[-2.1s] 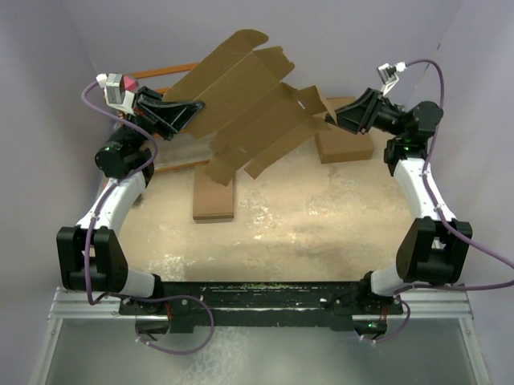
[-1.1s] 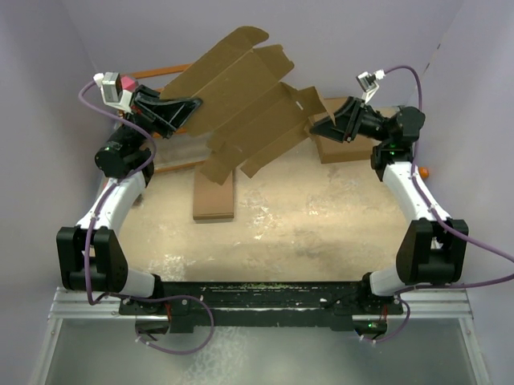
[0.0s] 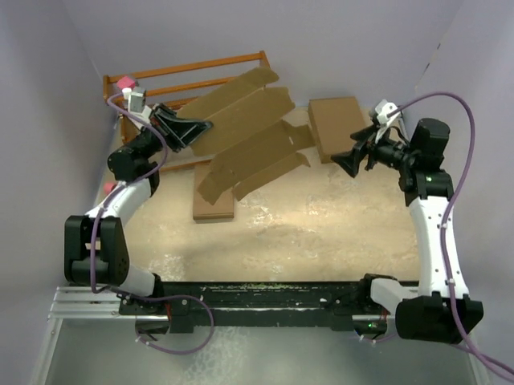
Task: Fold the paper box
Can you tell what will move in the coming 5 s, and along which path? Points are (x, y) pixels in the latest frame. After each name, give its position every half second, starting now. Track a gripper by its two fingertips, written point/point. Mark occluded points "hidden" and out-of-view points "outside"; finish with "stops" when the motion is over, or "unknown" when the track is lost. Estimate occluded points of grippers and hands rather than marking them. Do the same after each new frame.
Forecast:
unfolded brown cardboard box: (247, 135) (261, 179) (265, 189) (266, 189) (270, 180) (273, 171) (273, 168) (272, 167) (270, 167) (273, 176) (277, 185)
robot's left gripper: (210, 121)/(210, 121) (240, 165)/(240, 165) (242, 163)/(242, 163) (250, 165)/(250, 165) (259, 160)/(259, 160) (257, 159)/(257, 159) (259, 160)/(259, 160) (261, 158)/(261, 158) (262, 161)/(262, 161) (263, 160)/(263, 160) (259, 164)/(259, 164)
robot's right gripper: (332, 155)/(351, 135) (327, 180)/(336, 154) (307, 210)/(308, 183) (293, 189)/(289, 160) (291, 196)/(284, 169) (288, 175)/(287, 166) (289, 171)/(289, 167) (292, 185)/(290, 162) (289, 168)/(289, 166) (291, 183)/(289, 162) (300, 201)/(303, 173)

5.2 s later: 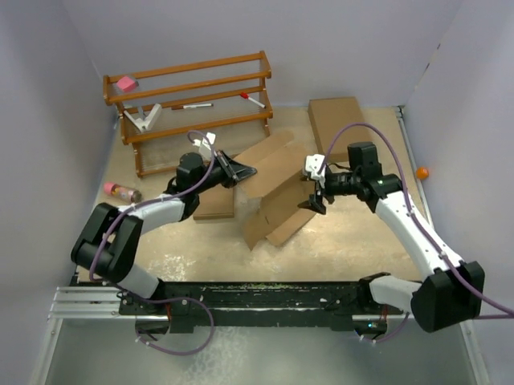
unfolded brown cardboard box: (278, 188) (267, 190) (256, 191) (248, 192) (253, 194) (255, 194) (255, 193) (257, 191) (266, 180) (269, 180) (271, 181)
robot's left gripper: (255, 170)/(255, 170) (228, 168)/(228, 168) (223, 167)/(223, 167) (221, 182)/(221, 182) (234, 189)/(234, 189) (235, 191)/(235, 191) (235, 192)/(235, 192) (241, 187)/(241, 187) (249, 168)/(249, 168) (254, 168)/(254, 168) (258, 170)/(258, 170)
robot's right gripper: (298, 204)/(301, 179) (308, 190)/(316, 179) (286, 197)/(294, 200) (276, 199)/(284, 203) (282, 191)/(286, 192) (277, 198)/(283, 199) (272, 194)/(279, 193) (271, 200)/(286, 195) (310, 180)/(324, 163) (307, 176)/(319, 159) (315, 165)/(317, 162)

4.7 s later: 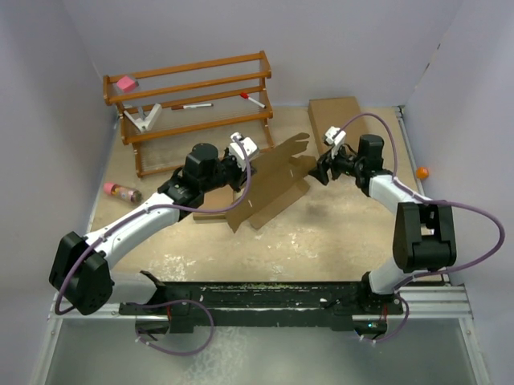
robot's left gripper: (256, 170)/(256, 170) (259, 168)/(259, 168) (268, 165)/(268, 165) (269, 176)/(269, 177) (270, 179)/(270, 179) (271, 180)/(271, 180) (272, 180)/(272, 180) (270, 178)/(270, 178) stops
robot's right gripper: (309, 171)/(320, 157) (318, 162)/(318, 162) (324, 163)/(324, 163) (317, 171)/(318, 170) (324, 182)/(331, 169) (332, 167)/(340, 159) (317, 174)/(324, 165) (315, 177)/(320, 167) (309, 180)/(314, 169) (304, 183)/(309, 170) (301, 177)/(305, 168)

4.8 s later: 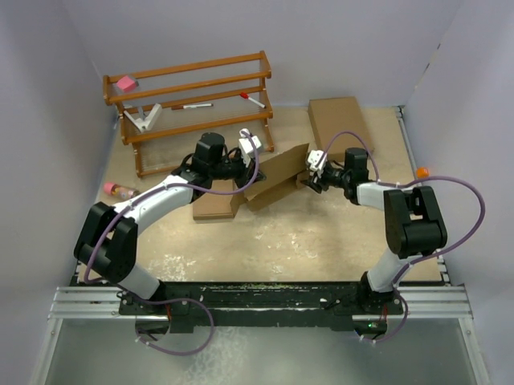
unfolded brown cardboard box: (273, 178) (272, 177) (271, 176) (271, 175) (283, 181) (297, 191) (301, 207) (303, 213) stops
robot's left gripper: (266, 178)/(266, 178) (266, 178)/(266, 178) (265, 178)/(265, 178) (264, 177)/(264, 178) (264, 168)/(265, 169) (278, 185)/(278, 185) (279, 203)/(279, 203) stops
robot's right gripper: (301, 181)/(305, 170) (301, 175)/(304, 167) (299, 173)/(303, 163) (300, 166)/(300, 165) (306, 155)/(306, 154) (328, 180)/(328, 179) (329, 196)/(330, 196) (328, 204)/(329, 202) (330, 204)/(330, 204) (332, 203)/(332, 203) (329, 206)/(333, 201)

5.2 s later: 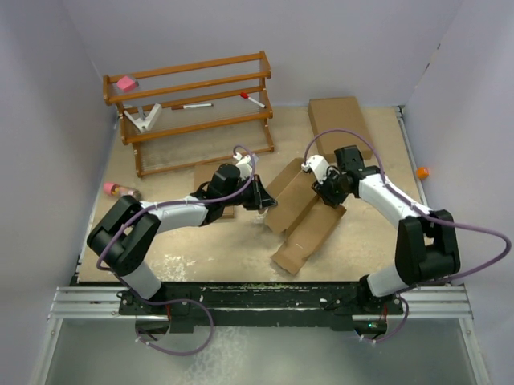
unfolded brown cardboard box: (303, 213) (304, 214) (305, 213) (311, 212) (313, 208) (312, 205) (312, 204) (301, 188) (286, 180) (286, 196) (290, 203)
robot's left gripper: (276, 203)/(276, 203) (277, 202)/(277, 202) (285, 203)/(285, 203) (285, 204)/(285, 204) (282, 203)/(282, 203) (283, 197)/(283, 197) (284, 194)/(284, 194) (279, 181)/(279, 181) (268, 162)/(268, 162) (275, 188)/(275, 188) (274, 187)/(274, 187)
robot's right gripper: (327, 203)/(332, 195) (354, 207)/(354, 207) (341, 221)/(341, 221) (350, 211)/(350, 209) (355, 181)/(360, 171) (349, 182)/(357, 172) (342, 184)/(348, 174) (339, 174)/(339, 174) (323, 164)/(323, 164) (325, 173)/(325, 173) (325, 186)/(325, 186)

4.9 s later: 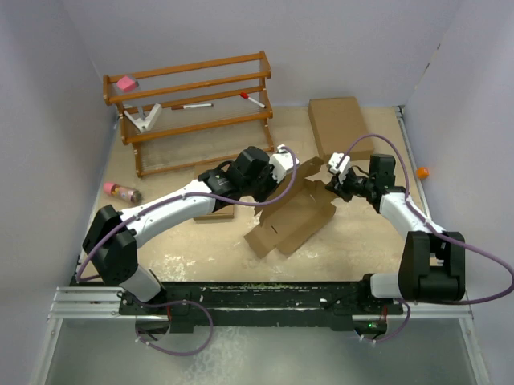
unfolded brown cardboard box: (292, 207) (279, 181) (282, 176) (286, 186) (285, 193) (280, 193) (274, 184) (267, 172) (255, 160) (250, 151) (254, 152)
robot's left gripper: (275, 191)/(275, 191) (271, 161)/(271, 161) (261, 165)/(261, 165) (268, 187)/(268, 187) (270, 197)/(270, 197) (271, 199)/(271, 199) (273, 201)/(273, 201) (260, 175)/(260, 175) (248, 163)/(248, 163) (239, 149)/(239, 149) (243, 153)/(243, 153)
robot's right gripper: (325, 186)/(325, 186) (317, 169)/(318, 166) (342, 166)/(349, 149) (331, 161)/(338, 147) (332, 193)/(334, 173) (324, 200)/(321, 180) (319, 197)/(319, 183) (314, 188)/(314, 172) (315, 165)/(317, 146) (308, 159)/(311, 138) (324, 157)/(328, 135)

